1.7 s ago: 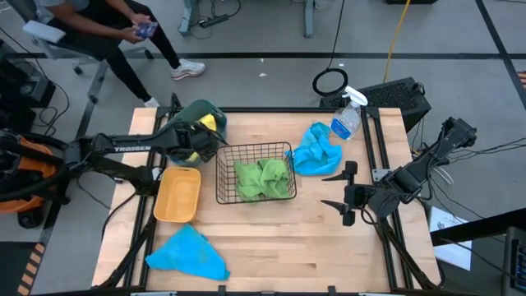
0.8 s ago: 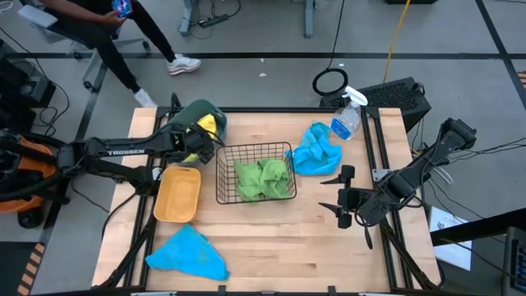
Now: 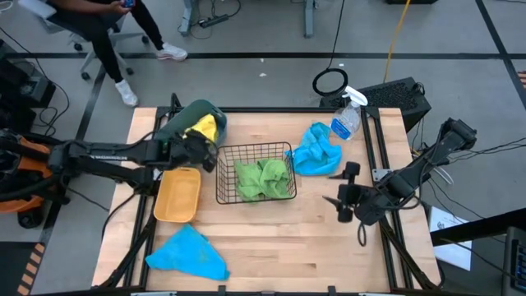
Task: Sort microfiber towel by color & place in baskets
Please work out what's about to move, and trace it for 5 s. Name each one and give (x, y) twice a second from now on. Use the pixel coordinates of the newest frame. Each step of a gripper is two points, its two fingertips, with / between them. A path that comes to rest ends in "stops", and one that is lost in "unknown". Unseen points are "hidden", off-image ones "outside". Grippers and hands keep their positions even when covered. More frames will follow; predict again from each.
crumpled blue microfiber towel: (315, 153) (315, 153) (313, 152) (312, 159) (311, 167) (310, 180) (305, 196) (294, 187) (295, 186) (297, 185) (302, 191)
robot's left gripper: (210, 144)/(211, 144) (233, 164)/(234, 165) (236, 164)/(237, 165) (237, 166)/(238, 167) (239, 171)/(240, 172) (256, 175)/(256, 177) (260, 186)/(262, 197) (272, 209)/(272, 225) (293, 212)/(295, 227) (297, 196)/(300, 210) (295, 168)/(299, 179)
robot's right gripper: (323, 197)/(326, 179) (317, 182)/(321, 168) (310, 172)/(315, 156) (309, 171)/(313, 158) (311, 166)/(312, 165) (317, 179)/(317, 178) (314, 191)/(314, 191) (307, 179)/(307, 179) (303, 178)/(303, 177) (307, 176)/(307, 175) (305, 190)/(305, 189)

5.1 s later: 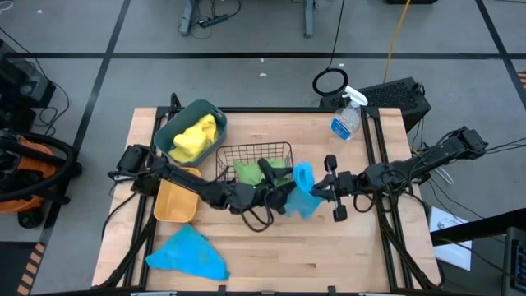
crumpled blue microfiber towel: (302, 192) (298, 200) (297, 206) (299, 207) (302, 208) (301, 219) (307, 223) (313, 227) (316, 220) (305, 233) (302, 232)
robot's left gripper: (295, 169)/(298, 181) (300, 206)/(301, 206) (301, 191)/(301, 191) (304, 197)/(304, 197) (308, 210)/(308, 211) (307, 211)/(306, 221) (296, 223)/(295, 241) (316, 213)/(316, 237) (322, 223)/(322, 224) (310, 236)/(310, 236) (310, 233)/(310, 233)
robot's right gripper: (305, 191)/(305, 190) (313, 203)/(311, 191) (322, 222)/(317, 203) (317, 232)/(315, 212) (294, 217)/(297, 200) (302, 215)/(302, 215) (326, 219)/(326, 219) (324, 219)/(324, 219) (322, 215)/(322, 211) (331, 230)/(329, 214) (319, 244)/(316, 222)

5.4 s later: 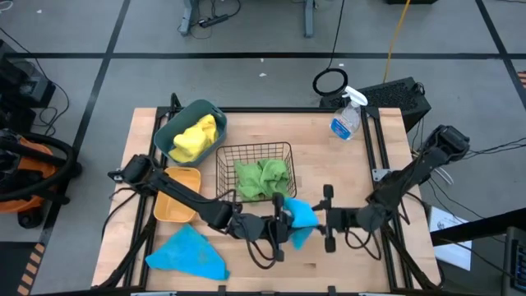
crumpled blue microfiber towel: (299, 220) (301, 199) (322, 142) (328, 133) (313, 155) (302, 153) (302, 151) (298, 154) (292, 158) (288, 156) (290, 151)
robot's left gripper: (307, 226)/(307, 226) (298, 205)/(299, 218) (278, 195)/(281, 211) (281, 179)/(285, 193) (298, 128)/(298, 143) (308, 141)/(307, 158) (307, 157)/(306, 158) (298, 147)/(298, 147) (296, 145)/(296, 145) (297, 162)/(297, 162) (291, 186)/(289, 194)
robot's right gripper: (300, 224)/(300, 214) (301, 193)/(301, 193) (324, 139)/(325, 139) (328, 136)/(329, 135) (315, 150)/(315, 150) (303, 148)/(303, 147) (300, 145)/(300, 143) (302, 157)/(305, 145) (303, 166)/(306, 151) (290, 153)/(291, 153) (292, 140)/(292, 140)

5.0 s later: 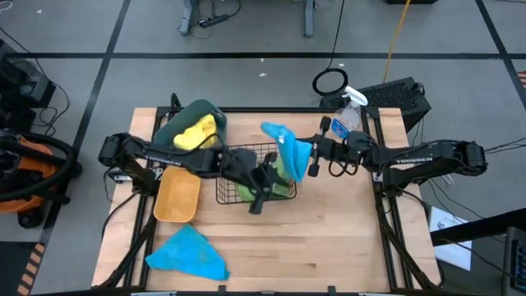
crumpled blue microfiber towel: (290, 151) (290, 160) (292, 161) (295, 166) (287, 163) (261, 166) (228, 173) (188, 185) (182, 192) stops
robot's left gripper: (291, 186)/(289, 194) (284, 151)/(287, 171) (284, 143)/(287, 161) (293, 160)/(293, 164) (287, 160)/(287, 161) (262, 156)/(262, 157) (222, 168)/(222, 169) (186, 179)/(187, 180) (177, 187)/(179, 189) (174, 193)/(176, 194) (171, 189)/(178, 194)
robot's right gripper: (292, 140)/(292, 140) (291, 146)/(291, 146) (290, 152)/(290, 151) (290, 156)/(290, 152) (293, 165)/(293, 150) (297, 170)/(297, 155) stops

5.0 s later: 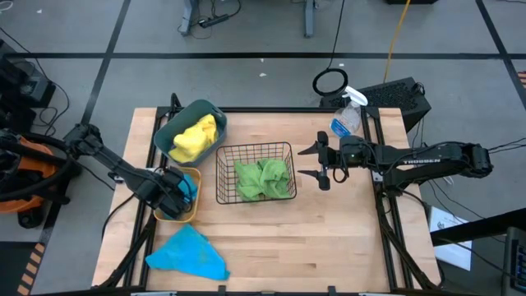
folded blue microfiber towel: (188, 255) (188, 255) (188, 255) (188, 255) (188, 255) (188, 255) (188, 255) (188, 255) (192, 255) (208, 251) (237, 238)
robot's left gripper: (171, 189)/(178, 194) (171, 192)/(178, 198) (178, 199)/(178, 199) (188, 195)/(188, 195) (186, 192)/(186, 192) (192, 192)/(193, 193) (209, 223)/(209, 223) (195, 250)/(205, 259) (187, 254)/(201, 262) (207, 255)/(207, 255) (232, 242)/(232, 243)
robot's right gripper: (297, 170)/(298, 154) (298, 171)/(298, 155) (298, 171)/(298, 155) (298, 171)/(298, 155) (297, 170)/(297, 154) (297, 170)/(297, 155) (299, 173)/(299, 157) (298, 172)/(298, 156) (299, 172)/(299, 156) (299, 173)/(299, 157) (299, 184)/(295, 168)

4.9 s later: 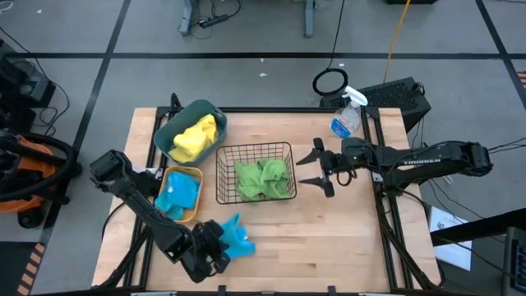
folded blue microfiber towel: (230, 240) (262, 231) (275, 234) (281, 214) (283, 205) (283, 206) (281, 208) (281, 210) (291, 207) (280, 212) (226, 207)
robot's left gripper: (227, 245)/(228, 246) (251, 233)/(251, 234) (265, 228)/(265, 229) (273, 202)/(273, 204) (273, 198)/(274, 199) (280, 198)/(281, 200) (275, 206)/(278, 218) (265, 202)/(271, 221) (289, 200)/(293, 221) (284, 212)/(284, 215) (222, 204)/(223, 207)
robot's right gripper: (298, 180)/(296, 164) (295, 208)/(290, 191) (286, 227)/(280, 210) (283, 221)/(281, 211) (285, 223)/(280, 200) (284, 217)/(282, 208) (282, 211)/(282, 210) (283, 212)/(283, 212) (282, 213)/(282, 213) (280, 211)/(279, 202) (285, 208)/(284, 197)

